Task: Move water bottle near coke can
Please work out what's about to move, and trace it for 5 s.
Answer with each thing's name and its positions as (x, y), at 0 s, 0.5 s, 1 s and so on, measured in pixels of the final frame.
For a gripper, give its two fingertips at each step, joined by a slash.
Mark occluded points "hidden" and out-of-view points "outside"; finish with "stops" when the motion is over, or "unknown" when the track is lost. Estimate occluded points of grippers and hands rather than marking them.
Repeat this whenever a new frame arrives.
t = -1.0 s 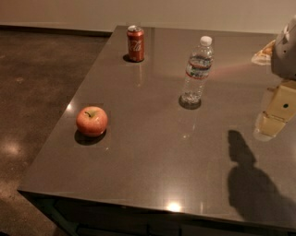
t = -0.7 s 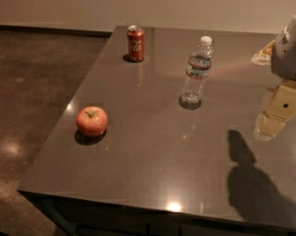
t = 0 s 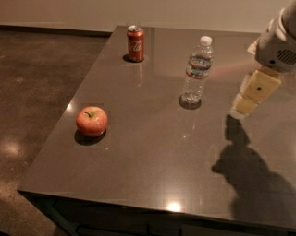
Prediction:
clear plastic water bottle: (197, 74) (197, 74) (197, 74) (197, 74) (197, 74) (191, 64) (185, 55) (177, 46) (164, 36) (155, 40) (148, 42)
robot gripper: (235, 116)/(249, 50) (217, 96)/(246, 48) (202, 83)/(236, 44) (188, 77)/(223, 43) (179, 71)/(210, 44) (174, 60)/(201, 39) (168, 50)/(191, 35) (161, 39)/(181, 29) (150, 29)/(168, 22) (141, 33)/(159, 25) (135, 35)/(153, 27)

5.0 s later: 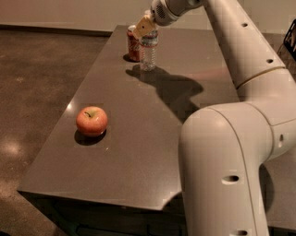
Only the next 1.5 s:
robot gripper: (135, 35)/(153, 27) (131, 36)/(150, 28) (127, 38)/(152, 26) (124, 40)/(154, 24)

